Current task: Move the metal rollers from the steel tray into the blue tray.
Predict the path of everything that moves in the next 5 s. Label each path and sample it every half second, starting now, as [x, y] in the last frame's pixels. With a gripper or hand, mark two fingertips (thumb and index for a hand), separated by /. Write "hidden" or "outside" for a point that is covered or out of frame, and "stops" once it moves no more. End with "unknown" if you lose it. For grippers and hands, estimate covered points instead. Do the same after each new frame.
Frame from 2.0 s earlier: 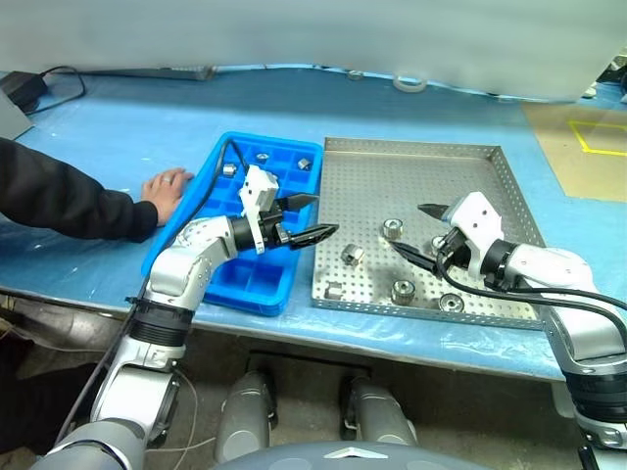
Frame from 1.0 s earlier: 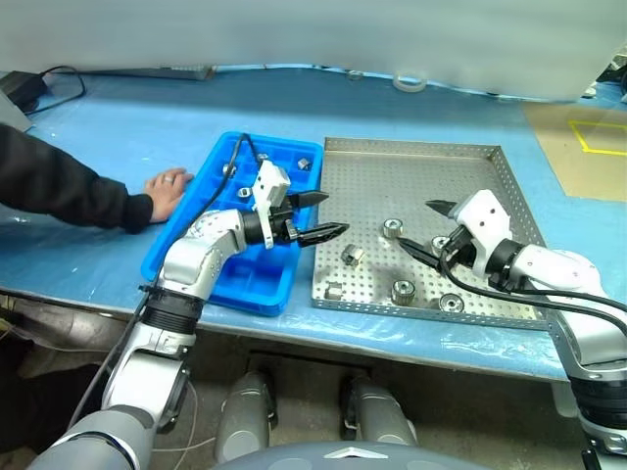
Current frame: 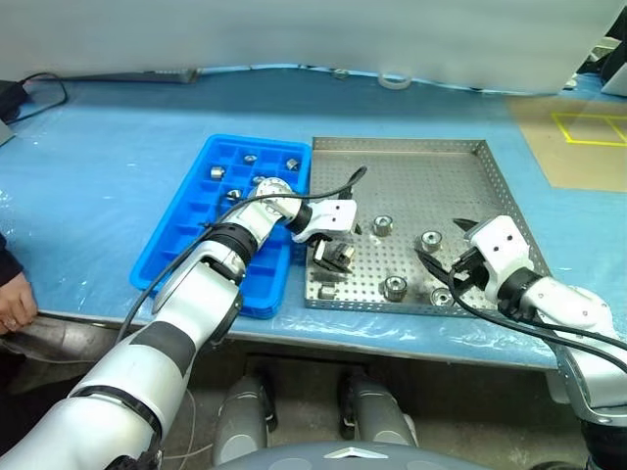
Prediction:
metal roller: [344, 253] [341, 244] [339, 233] [336, 190] [260, 187] [221, 190] [221, 201] [223, 205] [202, 214] [183, 221] [182, 222]
metal roller: [383, 225] [379, 225] [377, 224] [372, 223] [393, 226] [408, 228] [408, 231] [404, 230] [387, 227] [369, 224] [368, 226]
metal roller: [431, 241] [427, 239] [425, 238] [421, 237] hidden hidden hidden [457, 253] [436, 243] [418, 235] [417, 234]
metal roller: [327, 291] [324, 291] [323, 291] [319, 291] [337, 290] [350, 293] [350, 293] [345, 292] [330, 291] [317, 291] [317, 292]
metal roller: [395, 288] [392, 287] [391, 286] [387, 286] [406, 293] [421, 300] [421, 300] [416, 297] [399, 290] [385, 284] [384, 284]
metal roller: [442, 299] [439, 297] [437, 296] [434, 295] [454, 305] [470, 316] [470, 316] [465, 313] [447, 302] [431, 292] [430, 291]
left gripper: [361, 233]/[351, 272] [355, 232]/[348, 263] [355, 227]/[353, 247] [356, 182]/[361, 200] [270, 173]/[282, 187] [220, 177]/[236, 185] [218, 193]/[234, 197] [281, 161]/[310, 174] [374, 170]/[397, 192] [384, 195]/[404, 216] [380, 207]/[394, 224]
right gripper: [453, 219]/[415, 250] [459, 218]/[420, 247] [464, 213]/[424, 243] [432, 202]/[397, 236] [356, 176]/[335, 219] [325, 173]/[312, 218] [330, 178]/[316, 221] [378, 164]/[354, 204] [452, 165]/[411, 199] [482, 182]/[435, 213] [479, 182]/[432, 212]
human hand: [34, 308]/[30, 321] [33, 314]/[28, 329] [30, 318]/[25, 333] [25, 323]/[19, 341] [53, 295]/[47, 310] [72, 277]/[66, 291] [72, 277]/[66, 291] [64, 284]/[58, 298] [41, 309]/[34, 325] [21, 332]/[14, 349] [18, 336]/[11, 352]

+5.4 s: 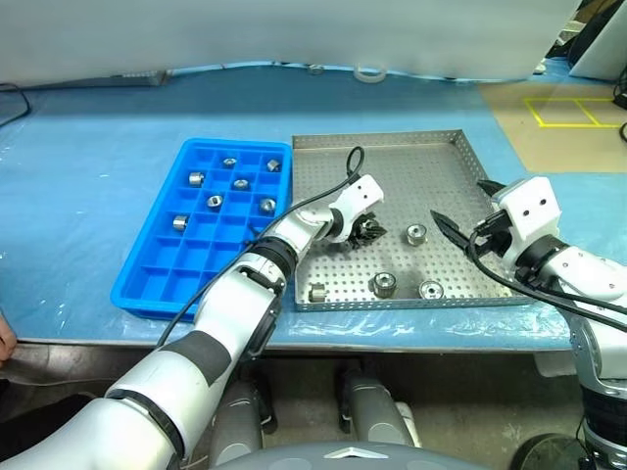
metal roller: [180, 222] [189, 217] [223, 204] [233, 202] [232, 202] hidden hidden hidden [141, 243] [134, 250] [126, 257]
metal roller: [367, 228] [324, 198] [251, 200] [232, 226] [235, 231] hidden [218, 241] [187, 257] [161, 272] [155, 278] [149, 284]
metal roller: [416, 234] [423, 237] hidden hidden hidden [464, 257] [441, 247] [408, 233] [383, 220] [385, 205] [387, 190]
metal roller: [316, 293] [322, 291] [344, 293] [351, 293] [350, 293] [351, 293] [334, 292] [312, 293] [295, 296] stops
metal roller: [384, 284] [389, 286] [415, 297] [423, 300] [422, 300] [422, 300] [403, 292] [378, 283] [358, 277] [354, 274] [349, 272]
metal roller: [430, 291] [436, 294] [464, 312] [472, 317] [471, 316] [471, 317] [452, 305] [424, 289] [402, 276] [397, 272] [392, 268]
left gripper: [376, 216]/[386, 231] [340, 181]/[353, 194] [255, 183]/[272, 193] [231, 213]/[250, 221] [232, 212]/[256, 223] [267, 179]/[292, 196] [315, 171]/[339, 194] [358, 191]/[381, 213] [382, 202]/[404, 224] [388, 189]/[408, 206] [394, 176]/[411, 189]
right gripper: [476, 182]/[430, 211] [409, 176]/[377, 212] [333, 170]/[314, 212] [311, 168]/[299, 211] [318, 169]/[305, 213] [351, 167]/[333, 210] [426, 166]/[391, 203] [506, 174]/[453, 206] [553, 180]/[488, 209] [543, 175]/[481, 204] [533, 170]/[473, 199]
human hand: [16, 339]/[9, 354] [24, 325]/[17, 344] [63, 288]/[56, 303] [75, 276]/[68, 291] [73, 277]/[66, 291] [73, 277]/[66, 291] outside outside outside outside outside

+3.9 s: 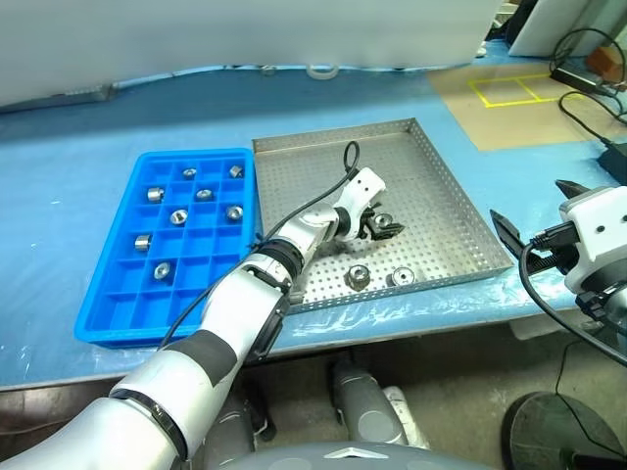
metal roller: [143, 242] [135, 249] [128, 256] [122, 261] hidden hidden [249, 198] [244, 199] [246, 198] [240, 200] hidden
metal roller: [162, 270] [156, 277] [150, 283] [146, 288] hidden hidden [257, 228] [252, 228] [253, 228] [256, 228] hidden
metal roller: [383, 223] [385, 208] [387, 193] [391, 163] [284, 171] [241, 201] [208, 221] [202, 231] [210, 244] hidden hidden
metal roller: [296, 296] [293, 295] [291, 295] [289, 295] [328, 290] [355, 294] [367, 295] [362, 295] [364, 295] [359, 293] [351, 291]
metal roller: [359, 277] [354, 275] [350, 272] [347, 270] [394, 281] [424, 297] [439, 305] [434, 304] [435, 304] [430, 302] [421, 296]
metal roller: [403, 277] [398, 273] [393, 269] [389, 265] [441, 289] hidden hidden hidden hidden [480, 319] [471, 312]
left gripper: [381, 205]/[404, 227] [387, 192]/[407, 210] [393, 179]/[411, 192] [399, 149]/[414, 161] [288, 155]/[304, 168] [240, 185]/[258, 198] [205, 205]/[225, 216] [194, 210]/[220, 222] [221, 206]/[251, 227] [284, 202]/[305, 230] [311, 213]/[329, 243]
right gripper: [555, 181]/[490, 210] [545, 176]/[482, 205] [535, 171]/[474, 200] [504, 163]/[451, 192] [384, 135]/[354, 174] [338, 153]/[319, 196] [312, 164]/[301, 210] [315, 164]/[305, 210] [334, 175]/[324, 219] [371, 215]/[366, 262] [375, 243]/[372, 290]
human hand: outside outside outside outside [22, 336]/[14, 354] [67, 291]/[58, 307] [90, 266]/[82, 280] [84, 268]/[77, 283] [87, 266]/[79, 282] [81, 273]/[73, 289] [70, 283]/[63, 297]

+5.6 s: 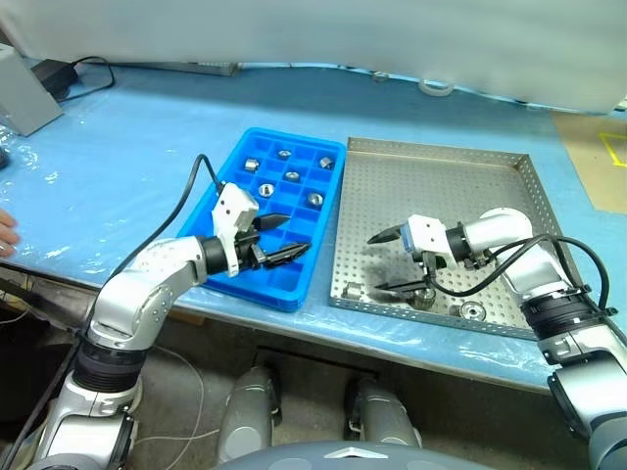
metal roller: [353, 291] [362, 295] [365, 287] [369, 278] [367, 280] [365, 276] [366, 266] [369, 245] [356, 212] [273, 193] [282, 212]
metal roller: [422, 297] [433, 303] [435, 303] [438, 304] [436, 305] [432, 303] [430, 302] [428, 301] [425, 299] hidden hidden
metal roller: [472, 312] [484, 321] [486, 323] [489, 324] [488, 324] [484, 321] [481, 320] [479, 318] [475, 316] hidden hidden
left gripper: [290, 217]/[311, 245] [272, 222]/[295, 248] [266, 221]/[289, 247] [260, 219]/[283, 245] [264, 215]/[287, 241] [266, 215]/[290, 241] [267, 211]/[290, 237] [262, 203]/[286, 229] [247, 196]/[271, 222] [150, 202]/[185, 218] [167, 207]/[200, 224]
right gripper: [367, 242]/[374, 287] [346, 254]/[362, 302] [349, 249]/[362, 296] [352, 245]/[362, 291] [370, 252]/[373, 296] [366, 254]/[366, 299] [363, 248]/[362, 288] [367, 229]/[365, 261] [354, 199]/[347, 224] [273, 182]/[267, 206] [283, 202]/[278, 224]

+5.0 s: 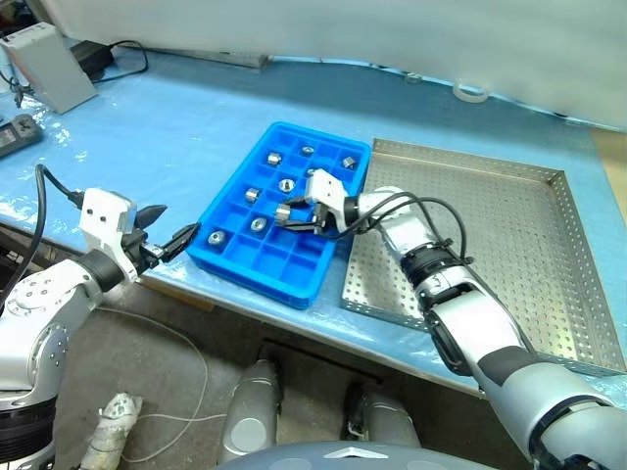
metal roller: [253, 195] [249, 195] [247, 196] [249, 195] [220, 204] [218, 205] [221, 205] hidden hidden hidden hidden
metal roller: [259, 224] [255, 225] [253, 225] [256, 225] hidden hidden hidden hidden hidden [233, 231] [243, 229]
metal roller: [282, 212] [283, 208] [283, 204] [289, 216] hidden hidden hidden hidden [260, 221] [266, 220] [275, 218]
metal roller: hidden hidden hidden [434, 306] [409, 296] [409, 295] [408, 294] [402, 286] [371, 249] [325, 235] [297, 245]
left gripper: [167, 207]/[200, 224] [182, 203]/[213, 220] [194, 200]/[224, 217] [218, 191]/[245, 211] [310, 201]/[328, 227] [300, 215]/[318, 241] [292, 217]/[311, 242] [289, 213]/[309, 237] [279, 204]/[300, 230] [243, 212]/[266, 238] [223, 220]/[248, 245]
right gripper: [283, 202]/[278, 224] [284, 198]/[278, 220] [284, 194]/[276, 215] [306, 175]/[303, 211] [409, 239]/[410, 280] [419, 255]/[421, 294] [405, 259]/[408, 299] [398, 269]/[402, 291] [369, 235]/[369, 254] [323, 221]/[323, 240] [294, 231]/[296, 250]

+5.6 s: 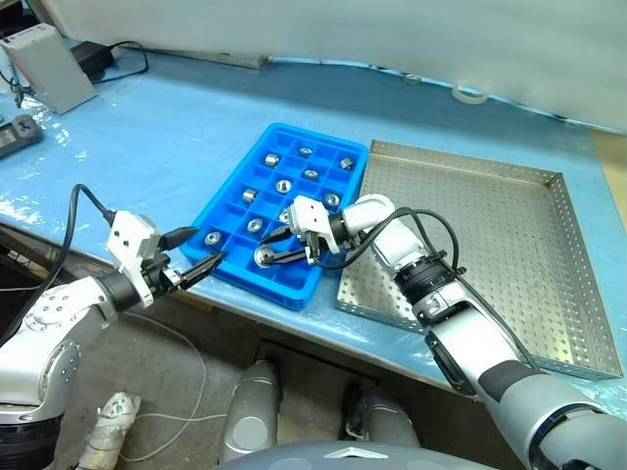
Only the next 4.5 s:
metal roller: [250, 196] [250, 196] [219, 204] [207, 211] stops
metal roller: [255, 225] [255, 225] hidden [217, 238] stops
metal roller: [213, 239] [213, 239] hidden [174, 259] stops
metal roller: [287, 216] [287, 216] hidden [248, 225] [249, 226] [252, 226] hidden [251, 226] hidden hidden
metal roller: hidden hidden [458, 312] [445, 303] [447, 306] [453, 307] [464, 305] [469, 303] [465, 305] [471, 303]
left gripper: [199, 229]/[226, 253] [237, 210]/[265, 234] [327, 210]/[348, 234] [330, 223]/[346, 249] [325, 230]/[341, 256] [323, 228]/[340, 254] [319, 226]/[336, 253] [326, 224]/[345, 251] [320, 228]/[339, 254] [321, 233]/[338, 258]
right gripper: [260, 242]/[265, 260] [312, 196]/[312, 229] [449, 217]/[446, 252] [460, 268]/[458, 304] [451, 272]/[447, 306] [446, 282]/[444, 303] [443, 288]/[445, 292] [458, 274]/[460, 278] [489, 266]/[490, 270] [503, 306]/[505, 311]

